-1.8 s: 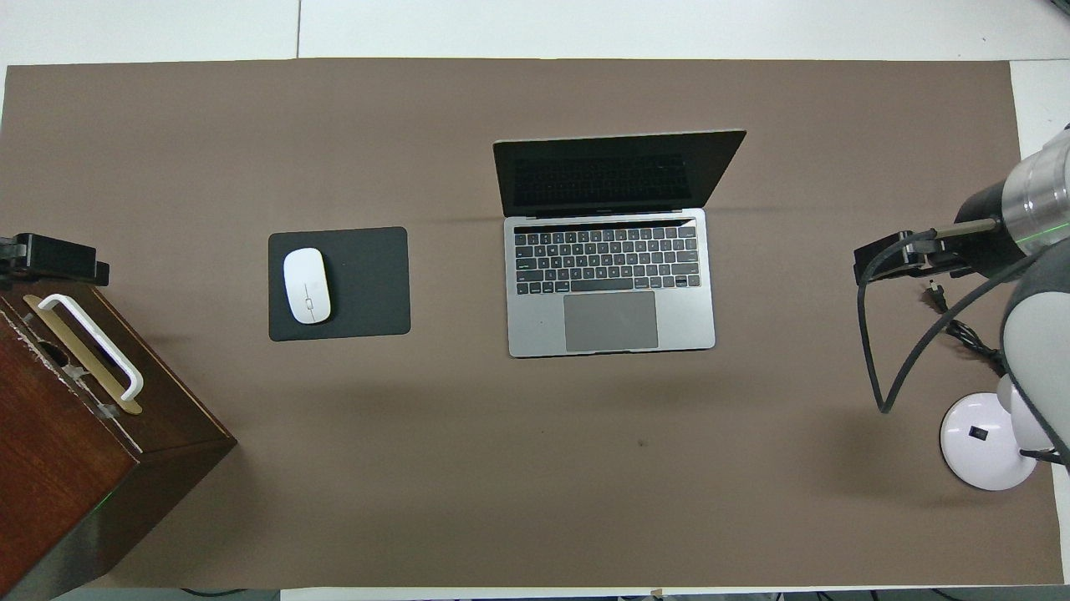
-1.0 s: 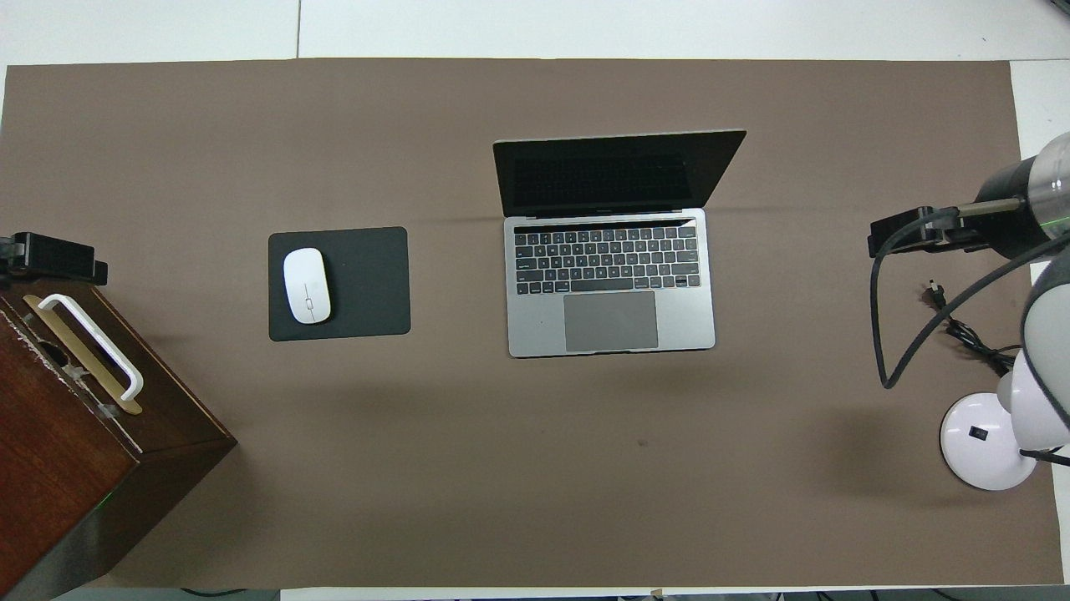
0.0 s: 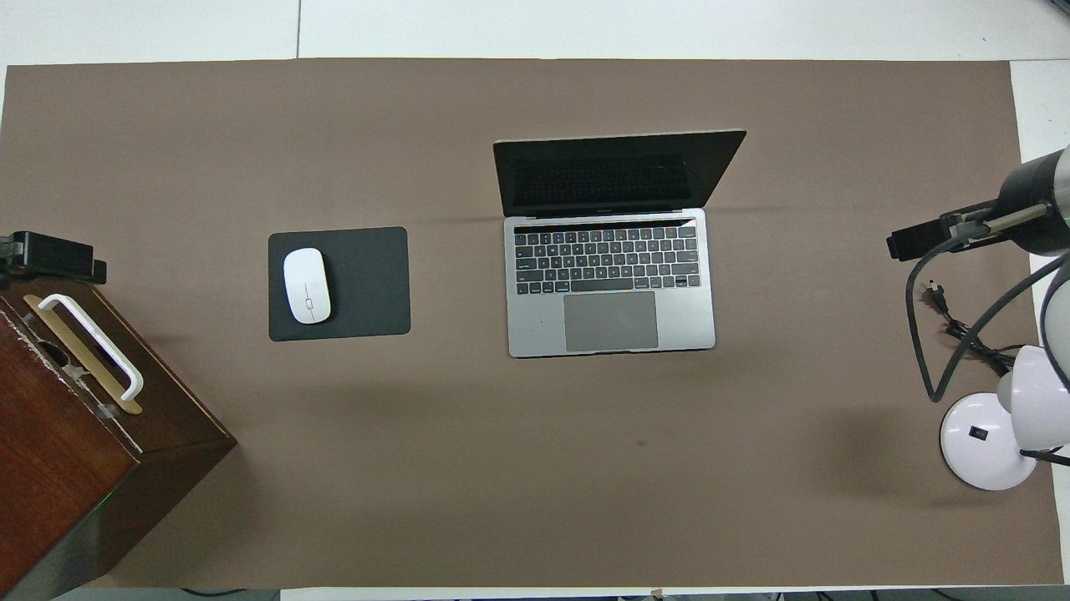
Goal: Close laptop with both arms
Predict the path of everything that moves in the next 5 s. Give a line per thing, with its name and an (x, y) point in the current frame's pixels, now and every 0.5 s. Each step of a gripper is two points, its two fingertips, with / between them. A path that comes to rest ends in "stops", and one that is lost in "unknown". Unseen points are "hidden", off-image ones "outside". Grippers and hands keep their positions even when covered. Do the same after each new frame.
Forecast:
robot's left gripper: (93, 270)/(2, 276) (81, 267)/(33, 274) (80, 256)/(79, 256) (217, 224)/(216, 224) (342, 244)/(342, 244) (432, 280)/(432, 280) (494, 308)/(493, 308) (510, 311)/(509, 311) (516, 312)/(516, 311) stops
robot's right gripper: (980, 226)/(896, 247) (963, 215)/(882, 245) (889, 213)/(850, 231) (870, 199)/(869, 200) (863, 170)/(862, 170) (834, 132)/(833, 132) (786, 127)/(786, 128) (771, 107)/(770, 108) (737, 94)/(736, 94) (711, 102)/(710, 102) (689, 118)/(688, 118)

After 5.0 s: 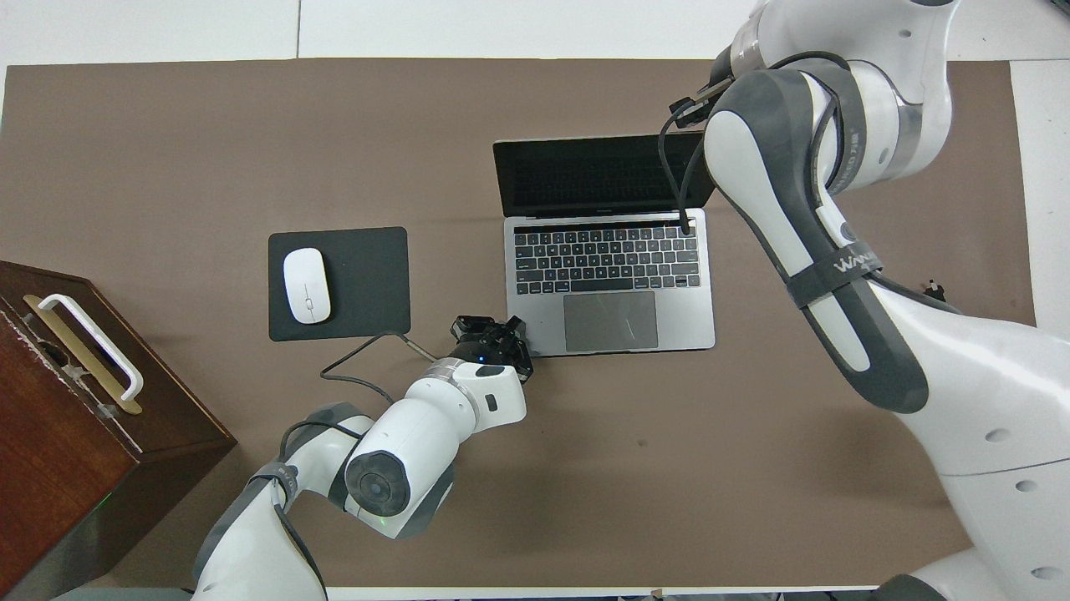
silver laptop: (614, 244) (614, 249) (614, 257) (614, 265) (612, 277) stops
robot's right gripper: (689, 117)/(689, 118) (677, 136)/(676, 136) (672, 159)/(671, 159) (672, 171)/(672, 171) (674, 191)/(673, 192) (677, 221)/(677, 221) (674, 241)/(674, 242) (674, 250)/(673, 250) (673, 255)/(673, 255) stops

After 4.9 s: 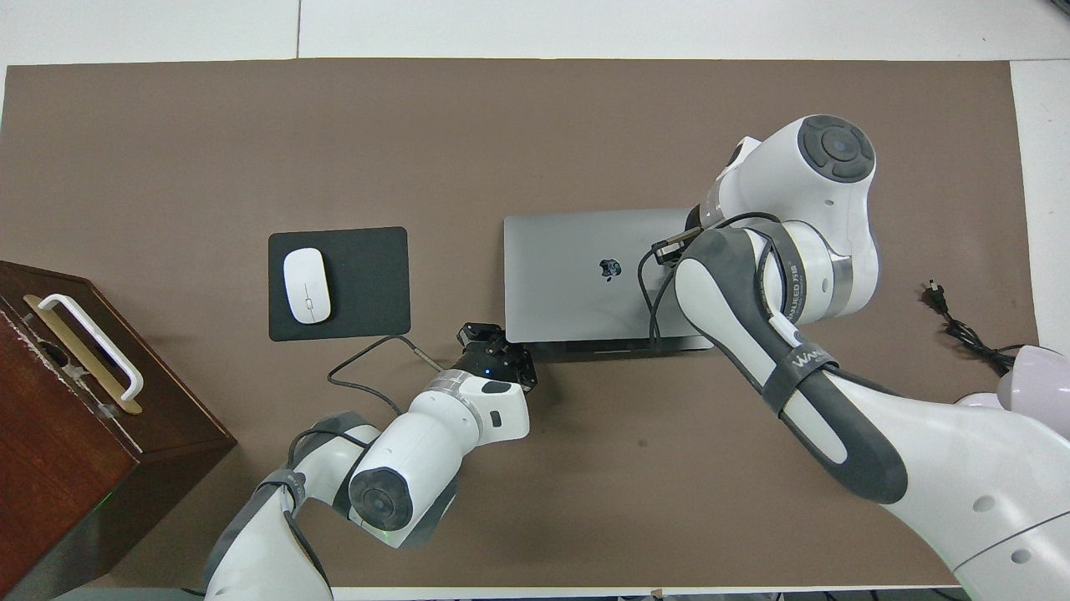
robot's right gripper: (671, 262)/(671, 262) (671, 262)/(671, 263) (671, 263)/(670, 263) (639, 273)/(639, 273) (613, 283)/(612, 283) (589, 289)/(589, 289) stops

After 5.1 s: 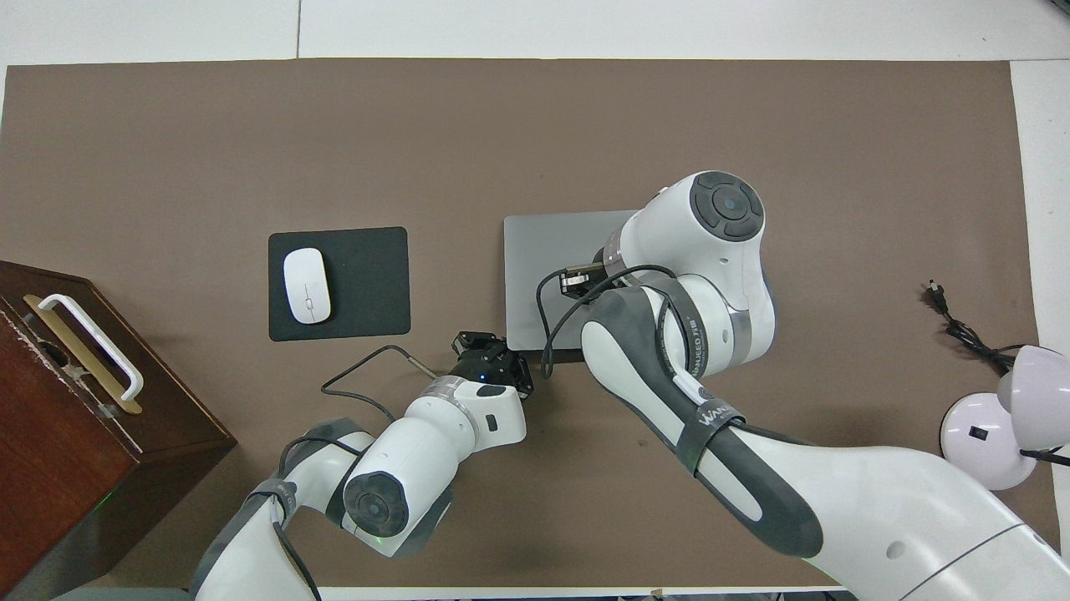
robot's left gripper: (517, 334)/(517, 334) (517, 335)/(517, 334) (517, 335)/(517, 334) (517, 335)/(517, 334) (517, 335)/(517, 334) (517, 335)/(517, 334) (512, 340)/(512, 340) (447, 364)/(446, 363) (337, 372)/(332, 369) (228, 344)/(163, 329) (152, 310)/(66, 303)
robot's right gripper: (584, 294)/(583, 294) (584, 295)/(584, 295) (586, 290)/(586, 290) (641, 252)/(640, 252) (760, 249)/(708, 252) (844, 273)/(763, 279) (870, 280)/(786, 286) (893, 272)/(809, 274) (920, 263)/(836, 264) (946, 264)/(862, 264) (951, 265)/(866, 265)

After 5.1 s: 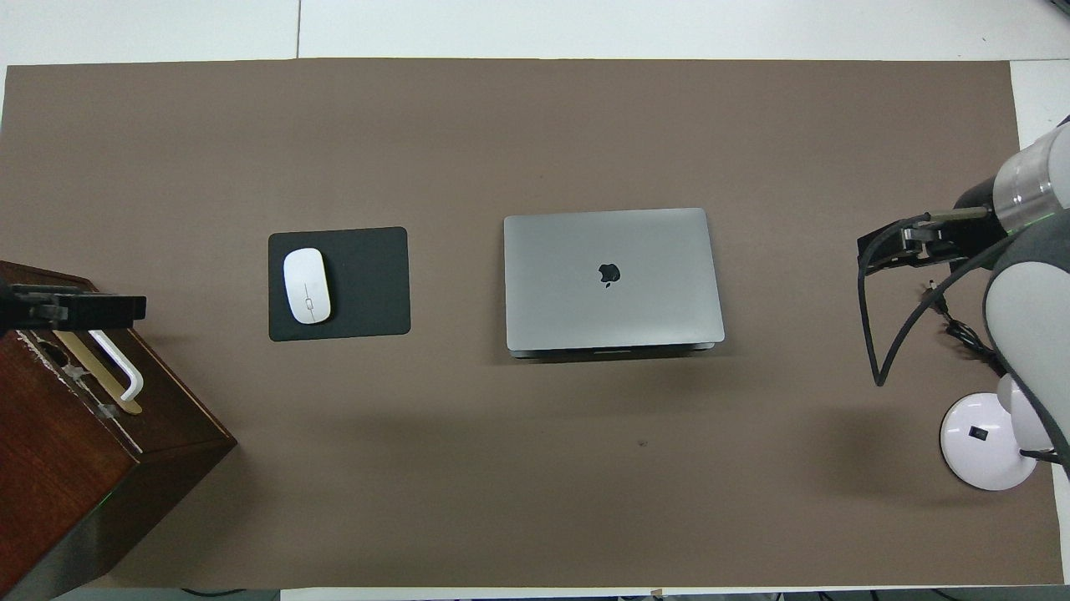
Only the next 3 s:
robot's left gripper: (132, 303)/(43, 296) (57, 260)/outside (79, 260)/outside (105, 259)/(12, 256) (114, 260)/(22, 262) (118, 258)/(25, 265) unknown
robot's right gripper: (950, 265)/(865, 265) (965, 271)/(879, 271) (976, 274)/(888, 273) (987, 275)/(899, 272) stops

